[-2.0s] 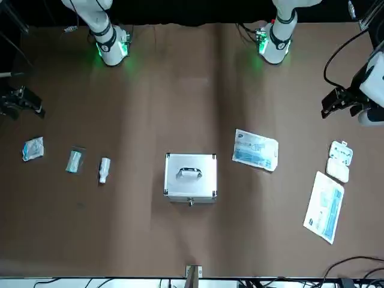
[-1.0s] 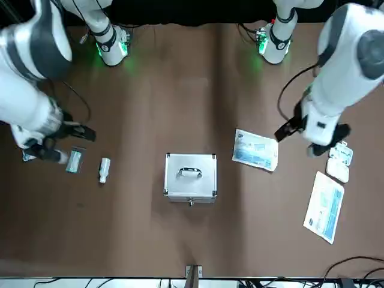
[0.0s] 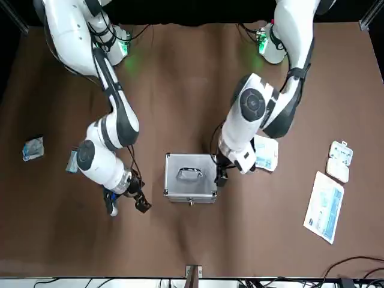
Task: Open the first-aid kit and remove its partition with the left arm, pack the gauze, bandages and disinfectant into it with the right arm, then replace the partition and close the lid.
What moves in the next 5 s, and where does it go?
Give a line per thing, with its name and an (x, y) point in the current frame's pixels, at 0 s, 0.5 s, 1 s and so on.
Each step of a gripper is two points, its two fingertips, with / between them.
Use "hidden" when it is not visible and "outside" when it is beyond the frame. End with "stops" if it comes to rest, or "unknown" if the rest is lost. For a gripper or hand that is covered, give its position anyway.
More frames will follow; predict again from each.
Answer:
left gripper: (145, 211)/(143, 190) (155, 216)/(155, 191) (164, 213)/(162, 190) (168, 209)/(165, 189) (167, 206)/(164, 185) (168, 204)/(165, 181) (169, 203)/(165, 181) stops
right gripper: (220, 186)/(220, 180) (207, 181)/(209, 177) (200, 180)/(201, 174) (196, 182)/(198, 174) (197, 178)/(197, 171) (198, 178)/(199, 172) (199, 178)/(199, 172) (199, 177)/(199, 172) (199, 176)/(199, 171) (199, 175)/(199, 170) (199, 169)/(199, 164)

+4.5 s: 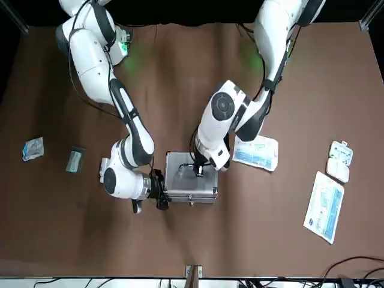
silver first-aid case lid: (191, 172) (191, 169) (190, 165) (190, 160) (190, 157) (190, 155) (190, 149) (190, 148) (191, 145) (191, 141) (191, 139)
right gripper: (199, 175)/(199, 170) (198, 169)/(198, 164) (198, 163)/(198, 158) (196, 157)/(196, 152) (195, 151)/(195, 147) (193, 147)/(193, 143) (193, 143)/(193, 139) (192, 142)/(192, 137) (190, 131)/(191, 126) (187, 115)/(189, 109) (190, 109)/(192, 103)

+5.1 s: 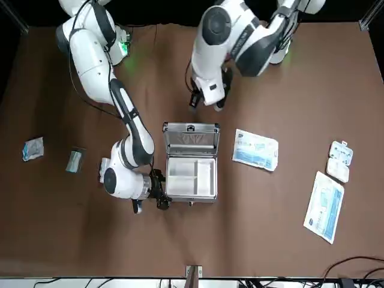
left gripper: (171, 201)/(166, 179) (170, 201)/(164, 179) (164, 201)/(158, 179) (131, 184)/(120, 166) (108, 173)/(98, 165) (105, 172)/(103, 167) (109, 171)/(101, 166) (109, 168)/(97, 166) (109, 166)/(98, 165) (107, 165)/(97, 164) (106, 164)/(96, 164)
right gripper: (191, 110)/(193, 104) (199, 124)/(201, 120) (199, 136)/(199, 130) (194, 153)/(194, 147) (190, 166)/(194, 163) (190, 168)/(196, 166) (189, 169)/(199, 169) (191, 170)/(200, 170) (193, 170)/(199, 170) stops

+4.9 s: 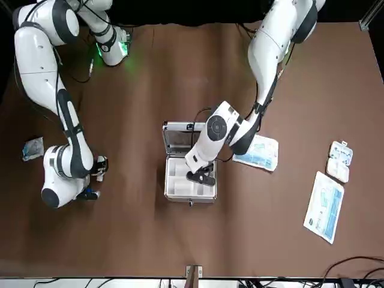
white partition tray: (191, 177) (191, 177) (190, 174) (193, 172) (226, 183) (258, 196) (263, 213) (259, 214) stops
small white disinfectant bottle: (100, 169) (100, 168) (100, 168) (106, 166) (125, 164) (151, 175) (169, 178) (178, 184) stops
left gripper: (106, 164)/(96, 164) (106, 164)/(96, 163) (106, 164)/(96, 163) (113, 163)/(102, 162) (132, 162)/(121, 160) (158, 175)/(148, 171) (176, 177)/(166, 173) (182, 180)/(174, 176) (178, 183)/(172, 176) (145, 176)/(138, 168) (112, 168)/(103, 161)
right gripper: (194, 169)/(197, 169) (194, 169)/(197, 169) (194, 167)/(197, 167) (197, 166)/(200, 167) (230, 175)/(233, 175) (259, 188)/(262, 188) (265, 204)/(268, 204) (261, 208)/(264, 208) (258, 209)/(266, 208) (275, 180)/(278, 175) (292, 152)/(291, 144)

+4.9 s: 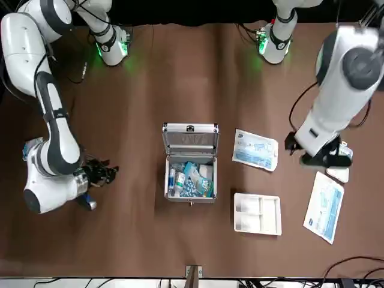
bandage roll in clear wrapper: hidden hidden (75, 161) (75, 161) (75, 161) (75, 161) (75, 161) (74, 160) (77, 159) (99, 157) (131, 161)
left gripper: (118, 169)/(109, 162) (95, 165)/(86, 158) (76, 162)/(66, 156) (79, 164)/(67, 161) (79, 164)/(68, 160) (79, 163)/(70, 160) (77, 162)/(71, 160) (76, 161)/(71, 159) (78, 160)/(73, 158) (98, 159)/(94, 157) (129, 164)/(126, 160)
right gripper: (290, 155)/(288, 148) (298, 143)/(298, 135) (306, 133)/(306, 125) (306, 134)/(307, 126) (307, 134)/(307, 126) (307, 134)/(307, 127) (307, 134)/(307, 127) (307, 134)/(307, 127) (307, 134)/(307, 127) (306, 137)/(306, 129) (305, 139)/(305, 132)

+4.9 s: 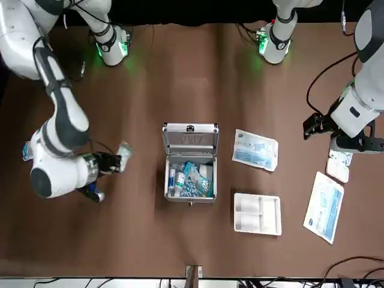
bandage roll in clear wrapper: (123, 157) (153, 172) (181, 185) (190, 184) stops
left gripper: (122, 160)/(118, 156) (150, 175)/(150, 170) (176, 188)/(180, 183) (185, 188)/(189, 181) (182, 190)/(186, 175) (167, 192)/(168, 178) (137, 184)/(133, 173) (88, 170)/(81, 163) (56, 159)/(47, 154) (41, 152)/(31, 147) (40, 152)/(28, 147)
right gripper: (305, 139)/(305, 131) (304, 140)/(305, 132) (304, 140)/(304, 133) (304, 140)/(304, 133) (303, 141)/(304, 133) (303, 142)/(303, 135) (301, 143)/(302, 136) (299, 144)/(299, 136) (297, 145)/(297, 137) (295, 145)/(296, 137) (294, 145)/(294, 137)

